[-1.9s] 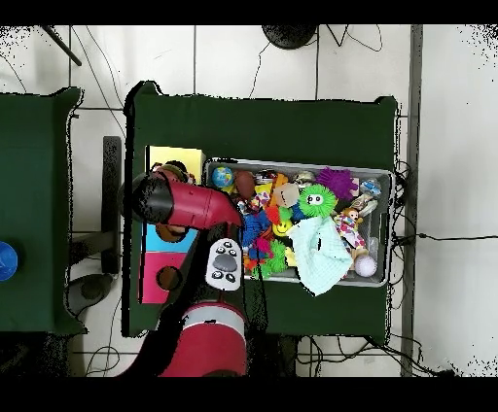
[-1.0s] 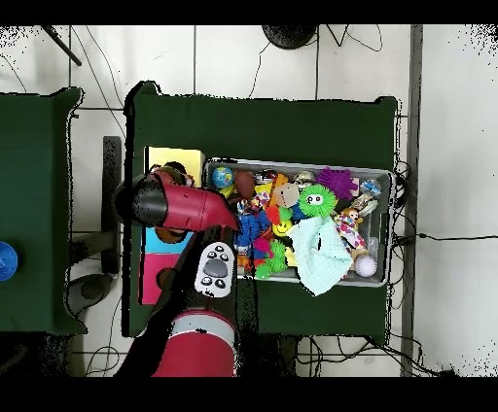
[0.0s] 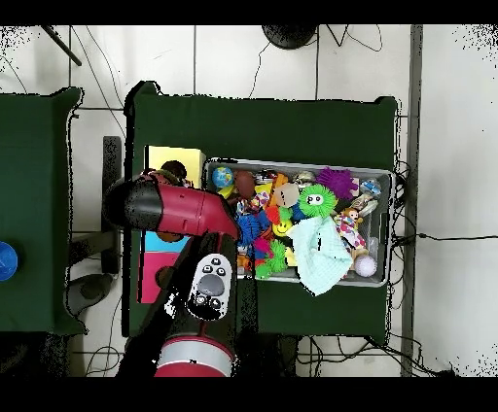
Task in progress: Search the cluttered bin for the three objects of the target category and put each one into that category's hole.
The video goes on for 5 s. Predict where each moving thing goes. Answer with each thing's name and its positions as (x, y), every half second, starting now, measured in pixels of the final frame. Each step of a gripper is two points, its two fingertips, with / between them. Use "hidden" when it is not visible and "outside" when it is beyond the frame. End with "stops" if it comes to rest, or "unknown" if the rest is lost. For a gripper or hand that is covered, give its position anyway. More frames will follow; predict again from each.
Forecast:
gripper: (176, 177)/(176, 177) (175, 183)/(175, 183) (164, 205)/(164, 205) (173, 197)/(173, 197) (202, 193)/(202, 193) (228, 189)/(228, 189) (244, 190)/(244, 190) (246, 190)/(246, 190) (246, 193)/(246, 193) (248, 186)/(248, 186) (260, 172)/(260, 172)

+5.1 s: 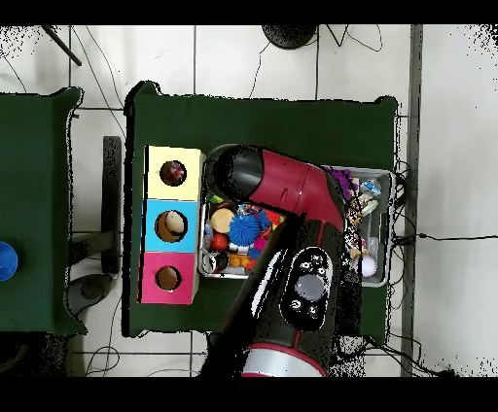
gripper: (263, 170)/(263, 170) (264, 167)/(264, 167) (254, 167)/(254, 167) (252, 168)/(252, 168) (249, 169)/(249, 169) (247, 172)/(247, 172) (253, 178)/(253, 178) (255, 180)/(269, 185) (245, 194)/(259, 199) (235, 207)/(249, 212) (230, 211)/(243, 216)

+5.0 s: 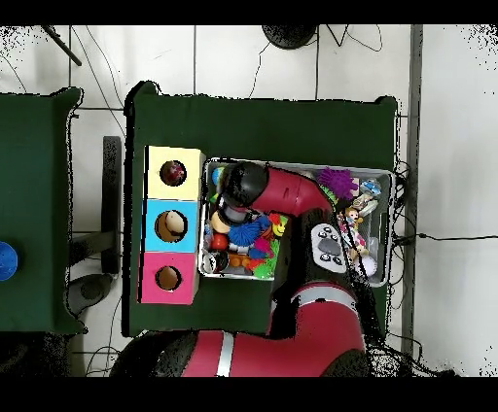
gripper: (230, 211)/(243, 216) (228, 211)/(242, 216) (230, 206)/(244, 209) (238, 201)/(252, 204) (254, 189)/(268, 192) (258, 191)/(272, 194) (255, 196)/(269, 199) (245, 199)/(259, 203) (234, 206)/(247, 210) (231, 207)/(244, 211) (232, 203)/(246, 206)

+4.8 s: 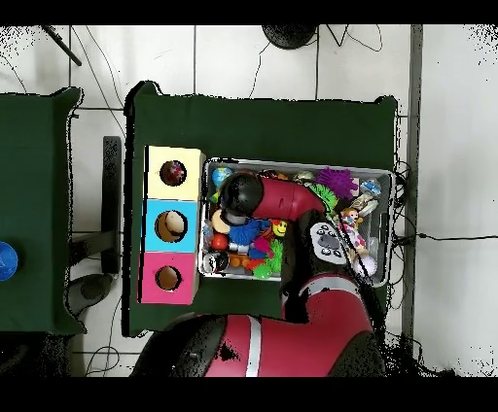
plush toy in spotted clothing: hidden hidden hidden hidden hidden (245, 179) (238, 178) hidden hidden hidden (195, 168)
gripper: (230, 205)/(244, 208) (240, 205)/(248, 206) (250, 205)/(250, 205) (248, 202)/(248, 202) (241, 191)/(241, 191) (235, 179)/(235, 179) (229, 177)/(229, 177) (224, 186)/(224, 186) (206, 183)/(206, 183) (192, 179)/(192, 179) (186, 176)/(186, 176)

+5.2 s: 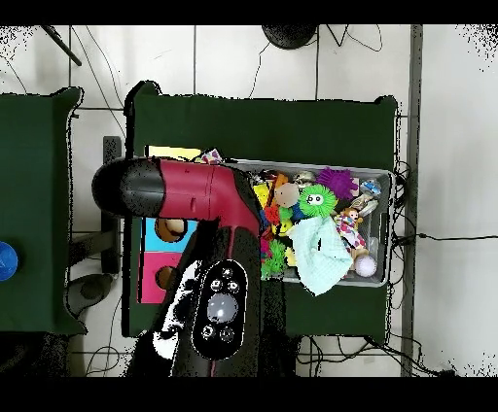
plush toy in spotted clothing: (195, 168) (192, 162) (181, 165) (175, 170) stops
gripper: (187, 171)/(187, 171) (182, 163)/(182, 163) (176, 169)/(176, 169) (170, 179)/(170, 179) (171, 178)/(171, 178) (175, 180)/(175, 180) (179, 178)/(179, 178) (182, 174)/(182, 174) (177, 168)/(184, 170) stops

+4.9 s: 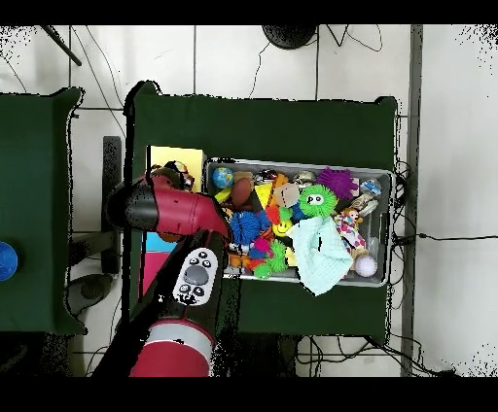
gripper: (175, 167)/(186, 170) (173, 171)/(185, 175) (172, 173)/(184, 176) (171, 173)/(183, 176) (170, 176)/(183, 179) (177, 197)/(193, 202) (193, 192)/(210, 198) (229, 186)/(246, 193) (271, 180)/(287, 188) (292, 180)/(308, 187) (309, 182)/(325, 188)

